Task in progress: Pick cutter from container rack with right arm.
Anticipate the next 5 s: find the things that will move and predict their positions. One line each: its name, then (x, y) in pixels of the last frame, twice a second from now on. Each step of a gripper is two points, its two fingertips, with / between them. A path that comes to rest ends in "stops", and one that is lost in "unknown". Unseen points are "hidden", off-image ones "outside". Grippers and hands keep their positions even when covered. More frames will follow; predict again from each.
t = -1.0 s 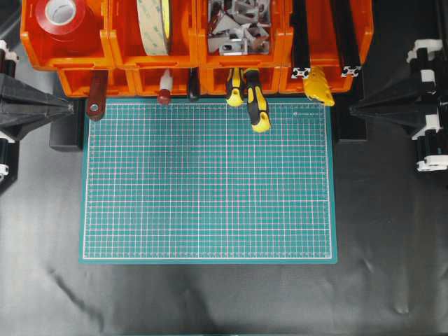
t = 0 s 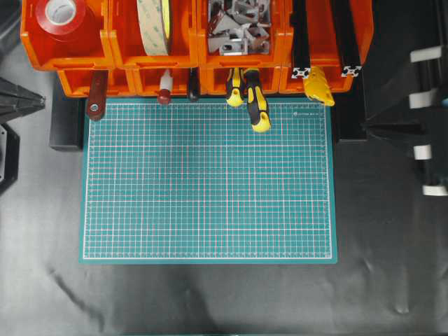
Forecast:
yellow utility cutter: (314, 74) (314, 74) (314, 74) (314, 74) (314, 74) (314, 74) (313, 74) (316, 77) (320, 98) (268, 173) (231, 214)
robot's left gripper: (46, 98)/(45, 104) (52, 104)/(51, 110) (50, 103)/(50, 109) (47, 102)/(47, 107) (46, 104)/(45, 110) (44, 104)/(44, 110) (44, 104)/(43, 110) (43, 104)/(42, 109) (36, 102)/(35, 108) (29, 101)/(28, 106) (28, 101)/(27, 106)
robot's right gripper: (361, 144)/(359, 133) (343, 137)/(344, 129) (338, 158)/(338, 113) (319, 143)/(320, 104) (310, 134)/(316, 96) (309, 127)/(315, 90) (307, 121)/(309, 100) (310, 128)/(313, 108) (312, 150)/(318, 127) (280, 245)/(280, 225) (230, 274)/(222, 259)

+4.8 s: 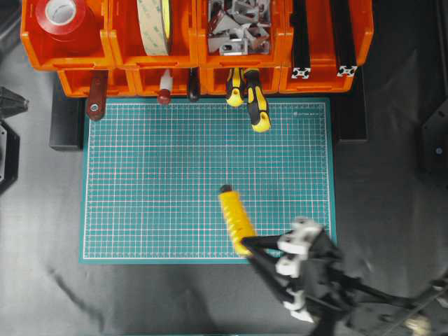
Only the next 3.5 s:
yellow utility cutter: (236, 220) (224, 205) (222, 202) (231, 198) (234, 198) stops
robot's right gripper: (245, 279)/(238, 263) (225, 249)/(216, 234) (234, 248)/(225, 232) (246, 251)/(231, 218) (255, 263)/(243, 220) (259, 256)/(253, 209) (277, 244)/(268, 189) (283, 246)/(272, 190)

